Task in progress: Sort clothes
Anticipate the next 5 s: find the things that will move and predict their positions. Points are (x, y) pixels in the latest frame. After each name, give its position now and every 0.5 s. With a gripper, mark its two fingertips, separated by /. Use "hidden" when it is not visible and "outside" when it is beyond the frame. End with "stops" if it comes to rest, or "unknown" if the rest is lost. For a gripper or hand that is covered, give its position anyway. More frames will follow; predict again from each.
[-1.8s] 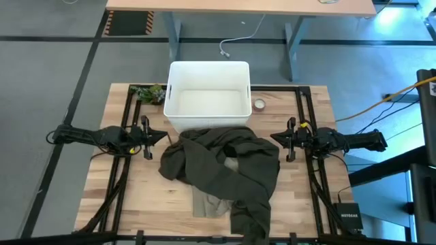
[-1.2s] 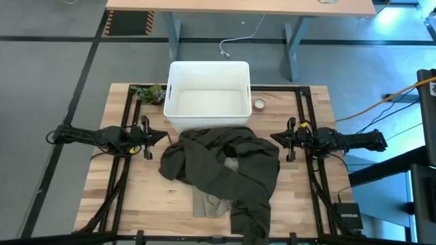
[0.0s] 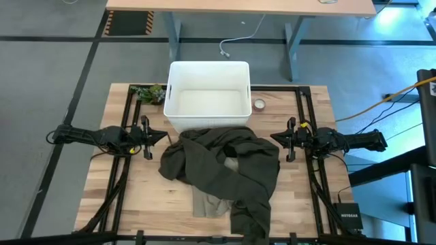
beige shirt: (218, 186) (218, 186) (218, 186) (218, 186) (218, 186) (218, 186) (218, 186) (217, 187) (216, 189) (216, 186) (218, 176)
robot's right gripper: (270, 137)/(270, 136) (270, 137)/(271, 136) (274, 131)/(274, 131) (293, 117)/(292, 111) (271, 130)/(272, 115) (267, 151)/(267, 138) (254, 158)/(252, 147) (253, 170)/(249, 161) (244, 176)/(241, 166) (242, 166)/(241, 165) (235, 156)/(235, 155)

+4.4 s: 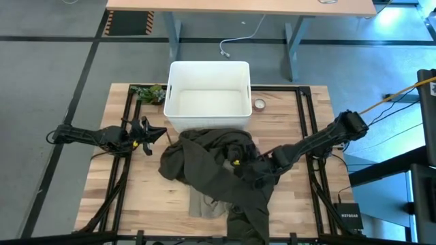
dark green sweatshirt: (223, 173) (221, 171) (219, 169) (220, 170) (221, 170) (221, 170) (221, 170) (221, 169) (220, 165) (219, 156) (218, 141)
beige shirt: (216, 189) (217, 178) (220, 170) (224, 172) (227, 172) (228, 173) (228, 173) (228, 173) (231, 173) (236, 174) (237, 175)
robot's right gripper: (241, 168)/(240, 163) (237, 158)/(237, 157) (234, 139)/(234, 138) (237, 153)/(237, 150) (249, 155)/(248, 145) (257, 152)/(256, 143) (249, 147)/(248, 139) (249, 138)/(249, 138) (245, 121)/(245, 120) (246, 80)/(246, 79) (242, 26)/(242, 26)

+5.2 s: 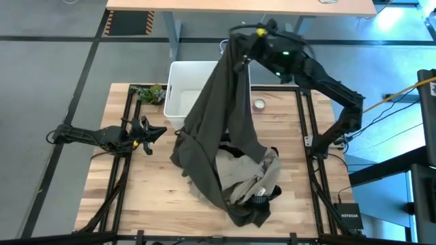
dark green sweatshirt: (218, 135) (215, 139) (215, 140) (216, 141) (216, 142) (215, 145) (215, 146) (215, 146) (216, 144) (216, 142) (219, 126)
robot's right gripper: (236, 35)/(236, 35) (227, 56)/(232, 48) (235, 77)/(240, 62) (253, 67)/(260, 54) (259, 79)/(265, 67) (248, 82)/(252, 69) (229, 139)/(225, 128) (229, 139)/(223, 131) (218, 137)/(213, 130) (215, 123)/(214, 122) (220, 84)/(221, 83)

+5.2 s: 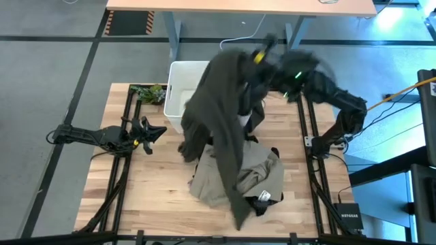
dark green sweatshirt: (221, 116) (226, 100) (225, 112) (227, 116) (227, 114) (227, 111) (228, 108) (224, 104) (216, 108) (216, 111) (219, 114)
robot's right gripper: (235, 47)/(236, 46) (228, 29)/(229, 28) (221, 63)/(225, 55) (251, 66)/(256, 57) (259, 91)/(263, 84) (252, 94)/(256, 88) (257, 73)/(258, 72) (234, 52)/(235, 52) (207, 69)/(207, 68) (203, 75)/(204, 71) (245, 75)/(248, 65)

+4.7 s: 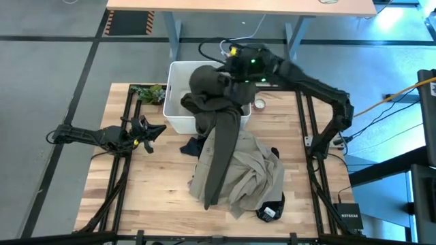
dark green sweatshirt: (217, 111) (220, 116) (220, 117) (220, 117) (220, 117) (220, 116) (219, 115) (218, 119) stops
robot's right gripper: (214, 78)/(216, 70) (251, 79)/(255, 69) (262, 85)/(266, 76) (259, 98)/(262, 90) (249, 104)/(251, 96) (258, 86)/(258, 86) (238, 82)/(238, 80) (242, 98)/(244, 87) (243, 144)/(241, 135) (232, 146)/(231, 139) (239, 146)/(238, 140)

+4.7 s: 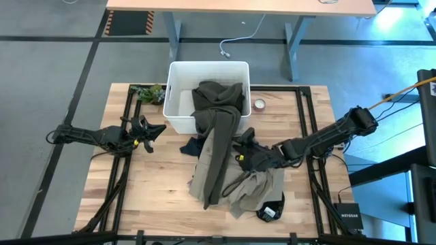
dark green sweatshirt: (218, 120) (218, 120) (219, 120) (219, 108) (219, 93) (218, 97) (217, 101) (217, 103) (217, 101) (214, 91) (214, 95)
robot's right gripper: (233, 146)/(232, 138) (234, 152)/(232, 145) (227, 147)/(223, 141) (222, 127)/(222, 127) (237, 54)/(239, 52) (239, 92)/(243, 80) (231, 98)/(234, 86) (217, 128)/(215, 116) (210, 112)/(210, 110) (221, 65)/(222, 63) (236, 79)/(240, 69)

